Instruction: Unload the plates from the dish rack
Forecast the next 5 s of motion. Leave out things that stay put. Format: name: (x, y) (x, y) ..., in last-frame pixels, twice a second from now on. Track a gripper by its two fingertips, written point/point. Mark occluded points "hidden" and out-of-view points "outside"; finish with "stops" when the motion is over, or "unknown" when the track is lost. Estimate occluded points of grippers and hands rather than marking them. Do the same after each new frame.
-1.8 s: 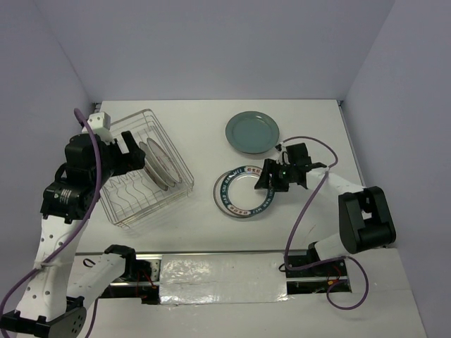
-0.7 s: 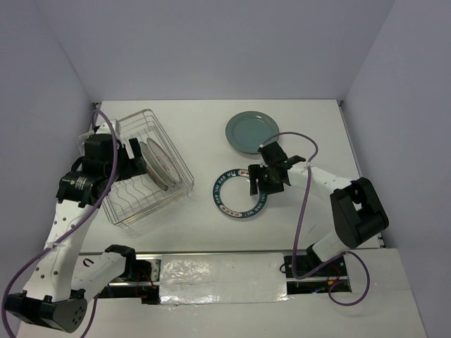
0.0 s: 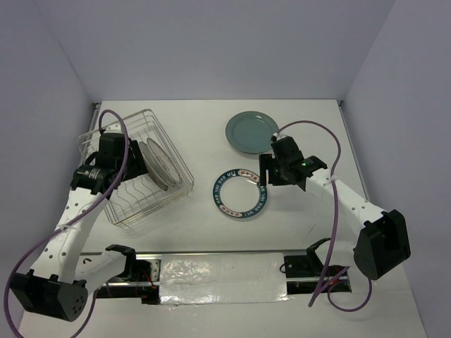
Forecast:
white plate with red characters: (151, 168) (148, 169) (142, 166) (128, 146) (134, 127) (201, 142) (236, 142) (246, 181) (248, 192) (243, 192) (240, 192)
robot's left gripper: (125, 171)/(143, 166) (135, 168)/(140, 166) (130, 167)/(134, 165) (104, 149)/(107, 148) (108, 129)/(110, 128) (164, 135)/(165, 135) (138, 135)/(160, 129) (119, 151)/(145, 144) (119, 157)/(145, 150) (116, 162)/(143, 156) (118, 163)/(144, 158)
robot's right gripper: (261, 182)/(278, 181) (261, 182)/(278, 181) (260, 183)/(278, 181) (253, 169)/(270, 167) (219, 151)/(229, 148) (217, 138)/(221, 136) (251, 142)/(251, 142) (263, 183)/(263, 183) (260, 186)/(273, 188) (254, 191)/(270, 191) (255, 187)/(271, 187)

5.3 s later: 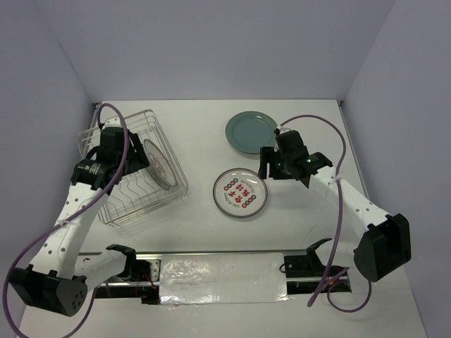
white plate with thin green rim: (156, 165) (156, 165) (152, 169) (141, 154) (117, 131) (164, 137) (198, 145) (233, 171) (245, 187) (241, 191) (240, 192)
robot's left gripper: (124, 165)/(144, 159) (130, 165)/(142, 160) (135, 163)/(138, 161) (119, 153)/(122, 151) (89, 130)/(91, 129) (141, 135)/(143, 135) (155, 135)/(170, 131) (122, 148)/(147, 139) (125, 152)/(151, 147) (129, 159)/(156, 155) (135, 160)/(157, 157)
robot's right gripper: (259, 174)/(277, 174) (260, 176)/(278, 175) (260, 179)/(278, 178) (257, 178)/(274, 176) (237, 160)/(254, 157) (211, 141)/(219, 137) (219, 138)/(219, 138) (263, 168)/(263, 168) (262, 185)/(272, 188) (254, 192)/(268, 192) (260, 185)/(275, 185)

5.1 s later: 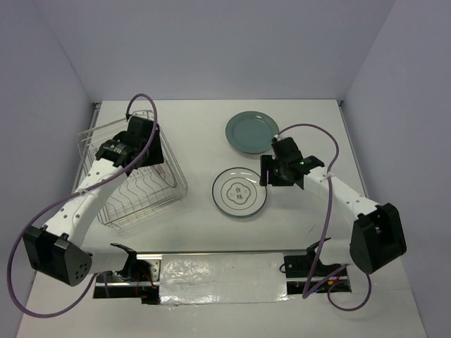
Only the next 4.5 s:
white plate with red characters: (159, 164) (159, 165) (156, 149) (190, 142) (228, 153) (244, 157) (246, 178) (243, 190) (240, 191) (240, 191)
robot's left gripper: (137, 160)/(157, 157) (145, 162)/(147, 161) (129, 141)/(131, 141) (164, 139)/(166, 139) (199, 145)/(200, 145) (170, 137)/(190, 133) (137, 159)/(162, 159) (135, 172)/(161, 173) (125, 173)/(152, 171) (97, 167)/(125, 157)
robot's right gripper: (261, 183)/(276, 183) (263, 181)/(279, 181) (260, 182)/(275, 181) (240, 159)/(254, 154) (243, 152)/(256, 149) (263, 155)/(264, 155) (261, 182)/(263, 182) (255, 190)/(269, 190) (259, 190)/(277, 190) (309, 152)/(338, 158)

